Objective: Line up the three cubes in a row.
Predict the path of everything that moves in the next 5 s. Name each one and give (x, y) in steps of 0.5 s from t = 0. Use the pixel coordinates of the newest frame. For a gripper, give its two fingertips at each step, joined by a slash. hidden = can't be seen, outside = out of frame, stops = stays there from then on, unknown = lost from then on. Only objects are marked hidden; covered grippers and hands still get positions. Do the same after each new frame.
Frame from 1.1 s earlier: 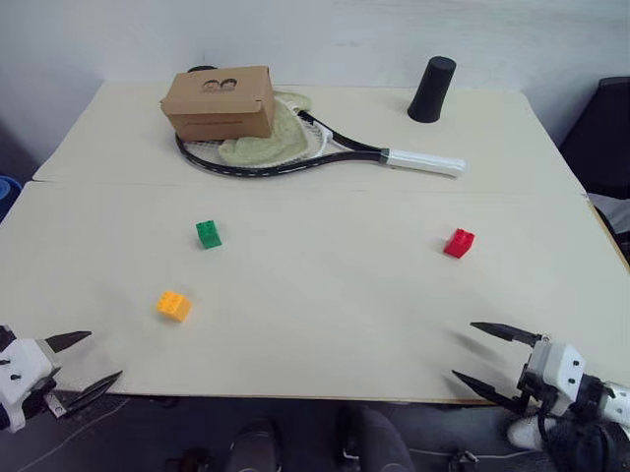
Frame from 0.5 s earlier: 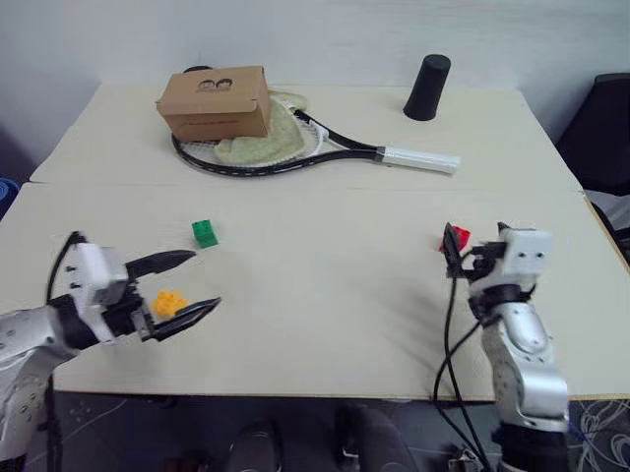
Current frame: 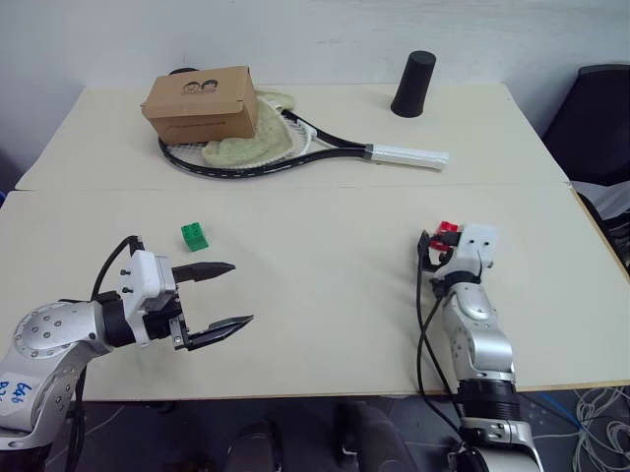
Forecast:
red toy brick: (445, 235) (421, 258) (380, 295) (373, 300) (373, 300) (380, 301) (377, 300) (377, 300) (379, 300) stops
green toy brick: (196, 236) (196, 236) (196, 236) (196, 236) (196, 236) (208, 233) (201, 234) (201, 232) (233, 252) (274, 277) (314, 302)
left gripper: (236, 266)/(254, 316) (236, 270)/(253, 319) (234, 276)/(252, 325) (226, 276)/(244, 326) (154, 289)/(183, 330) (23, 314)/(72, 321) (162, 203)/(189, 230) (207, 216)/(225, 242) (238, 238)/(252, 264) (278, 264)/(286, 290) (317, 290)/(320, 317)
right gripper: (467, 232)/(424, 230) (423, 251)/(405, 259) (367, 283)/(367, 308) (362, 289)/(363, 312) (388, 255)/(391, 305) (404, 246)/(393, 297) (408, 237)/(395, 289) (443, 248)/(419, 301) (447, 259)/(426, 313) (448, 269)/(431, 326) (448, 279)/(436, 338)

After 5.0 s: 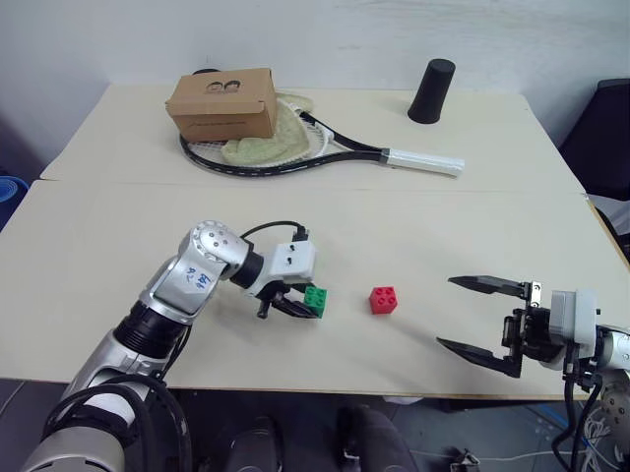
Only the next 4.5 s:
yellow toy brick: hidden hidden hidden (171, 304) (167, 305) (168, 305) (183, 304) (223, 299) (252, 297) (256, 297)
left gripper: (317, 290)/(320, 317) (298, 281)/(301, 311) (268, 269)/(271, 304) (238, 258)/(242, 297) (94, 287)/(123, 318) (132, 290)/(164, 309) (182, 293)/(206, 307) (230, 286)/(238, 310) (261, 286)/(263, 310) (265, 286)/(267, 311)
right gripper: (448, 279)/(436, 338) (441, 277)/(432, 335) (437, 277)/(429, 334) (432, 276)/(426, 333) (401, 272)/(397, 331) (394, 271)/(389, 332) (399, 269)/(395, 330) (417, 275)/(410, 335) (432, 284)/(423, 344) (432, 284)/(422, 343)

